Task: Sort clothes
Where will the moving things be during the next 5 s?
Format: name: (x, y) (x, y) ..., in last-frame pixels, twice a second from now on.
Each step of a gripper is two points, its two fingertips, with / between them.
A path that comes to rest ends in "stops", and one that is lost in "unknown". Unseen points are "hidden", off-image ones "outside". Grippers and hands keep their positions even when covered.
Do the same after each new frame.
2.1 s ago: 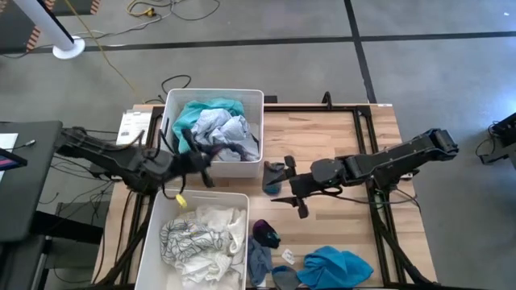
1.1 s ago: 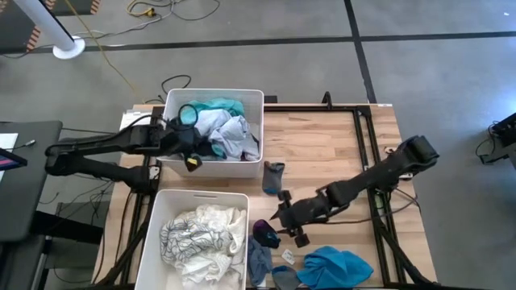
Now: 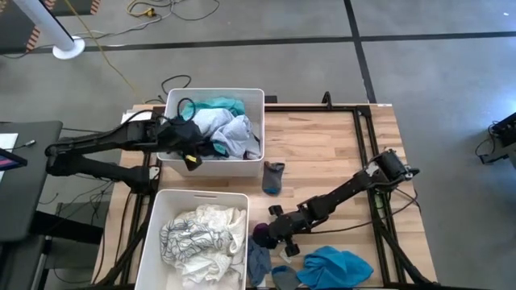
black, purple and teal sock: (265, 235) (268, 229) (270, 216) (274, 207) (274, 213) (276, 219) (275, 221) (273, 222) (271, 224) (268, 218) (246, 189)
robot's left gripper: (202, 138)/(206, 146) (211, 147)/(212, 158) (220, 173)/(218, 187) (235, 192)/(231, 206) (248, 198)/(244, 213) (262, 208)/(259, 222) (264, 215)/(261, 229) (265, 214)/(262, 227) (274, 217)/(271, 228) (269, 226)/(268, 226) (251, 193)/(251, 193)
robot's right gripper: (273, 237)/(273, 236) (274, 232)/(274, 232) (278, 219)/(278, 218) (282, 209)/(282, 208) (283, 215)/(283, 215) (285, 220)/(284, 219) (284, 222)/(284, 222) (283, 221)/(283, 220) (277, 221)/(276, 220) (278, 221)/(276, 218) (278, 221)/(274, 211)

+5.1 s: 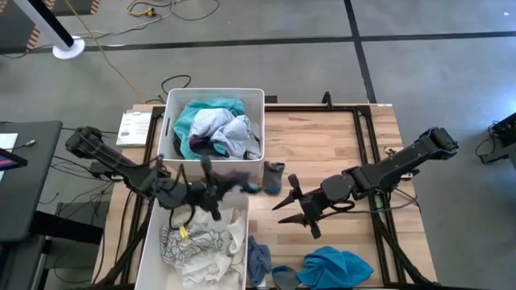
black, purple and teal sock: (240, 182) (202, 140) (180, 137) (175, 144) (175, 148) stops
robot's left gripper: (244, 182)/(244, 182) (198, 128)/(198, 128) (175, 123)/(175, 123) (171, 140)/(171, 140) (176, 144)/(177, 147) (179, 143)/(183, 151) (190, 146)/(192, 156) (214, 175)/(212, 187) (242, 211)/(238, 223) (255, 226)/(250, 238) (259, 231)/(253, 244)
robot's right gripper: (279, 222)/(274, 210) (282, 224)/(276, 210) (286, 228)/(279, 214) (285, 228)/(279, 214) (286, 229)/(279, 215) (286, 229)/(280, 215) (287, 228)/(281, 215) (291, 233)/(285, 220) (296, 248)/(289, 235) (293, 261)/(286, 248) (290, 275)/(283, 263)

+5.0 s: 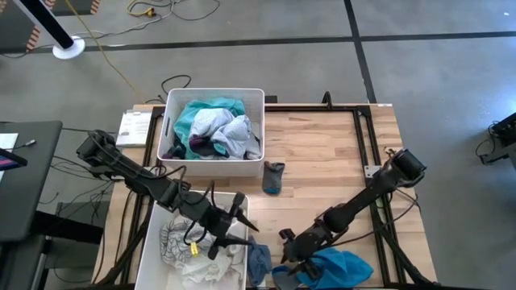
gray and blue sock: (285, 278) (285, 277) (284, 275) (283, 273) (279, 258) (274, 236) (270, 217) (268, 204) (268, 192) (268, 179) (244, 159)
robot's left gripper: (259, 231)/(253, 244) (259, 234)/(252, 247) (258, 234)/(252, 246) (258, 234)/(251, 246) (259, 231)/(253, 242) (263, 222)/(257, 234) (268, 208)/(264, 221) (268, 204)/(265, 216) (268, 202)/(268, 202) (269, 178)/(269, 178) (247, 136)/(247, 136)
robot's right gripper: (290, 275)/(283, 263) (285, 275)/(279, 265) (281, 268)/(280, 265) (281, 265)/(281, 265) (279, 255)/(279, 255) (278, 233)/(278, 233) (276, 211)/(276, 211) (273, 200)/(273, 199) (275, 205)/(275, 205) (277, 206)/(276, 199) (284, 213)/(281, 198)

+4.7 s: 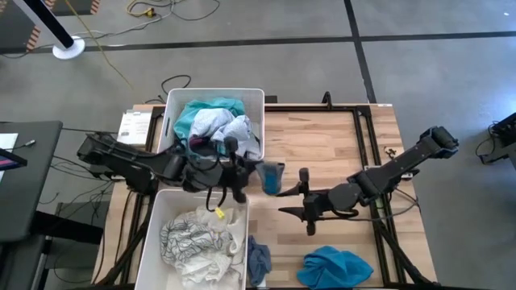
gray and blue sock: (268, 174) (227, 149) (195, 129) (184, 122) (184, 122) (183, 121) (183, 117) stops
robot's left gripper: (264, 163)/(264, 163) (232, 119)/(232, 119) (201, 99)/(201, 99) (183, 101)/(183, 101) (180, 107)/(180, 108) (178, 104)/(181, 110) (183, 101)/(189, 108) (207, 128)/(207, 138) (229, 184)/(225, 195) (245, 226)/(239, 237) (253, 237)/(247, 247)
robot's right gripper: (279, 210)/(277, 197) (286, 215)/(284, 200) (295, 228)/(291, 214) (298, 234)/(294, 220) (295, 237)/(291, 223) (294, 239)/(290, 226) (290, 234)/(287, 220) (285, 225)/(283, 212) (285, 244)/(280, 231) (282, 251)/(277, 238) (270, 256)/(265, 244)

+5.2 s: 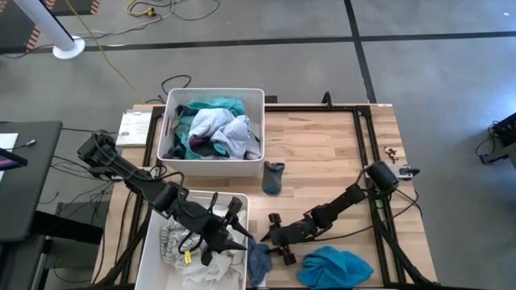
slate blue garment: (258, 260) (259, 261) (266, 255) (272, 249) (274, 234) (281, 224) (283, 222) (277, 222) (276, 218) (267, 205) (247, 172)
robot's left gripper: (253, 238)/(247, 248) (253, 238)/(247, 248) (253, 237)/(247, 247) (256, 230)/(250, 241) (262, 219)/(257, 229) (272, 208)/(269, 221) (276, 212)/(271, 228) (280, 209)/(274, 227) (277, 218)/(277, 219) (268, 202)/(268, 202) (248, 164)/(248, 165)
robot's right gripper: (266, 252)/(263, 241) (266, 250)/(265, 249) (270, 252)/(270, 252) (281, 248)/(281, 248) (283, 229)/(283, 229) (281, 218)/(281, 218) (281, 217)/(281, 217) (280, 217)/(280, 217) (280, 216)/(280, 215) (285, 218)/(282, 210) (294, 223)/(291, 214)

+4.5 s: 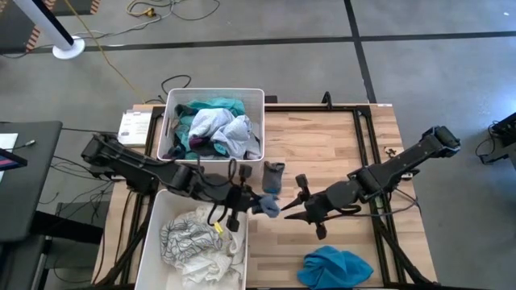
slate blue garment: (267, 205) (247, 172) (227, 139) (221, 128) (223, 133) (221, 135) (225, 135) (230, 134) stops
robot's left gripper: (268, 202)/(268, 202) (248, 164)/(248, 165) (227, 130)/(227, 130) (221, 112)/(221, 112) (222, 128)/(222, 129) (222, 138)/(223, 139) (225, 129)/(228, 139) (227, 150)/(223, 166) (224, 191)/(218, 208) (233, 200)/(227, 215) (224, 219)/(218, 234)
robot's right gripper: (285, 218)/(282, 210) (294, 223)/(291, 214) (310, 235)/(307, 226) (312, 239)/(309, 230) (310, 238)/(307, 230) (309, 238)/(306, 229) (308, 238)/(306, 229) (301, 229)/(299, 220) (291, 210)/(290, 201) (285, 204)/(285, 196) (278, 198)/(278, 190)

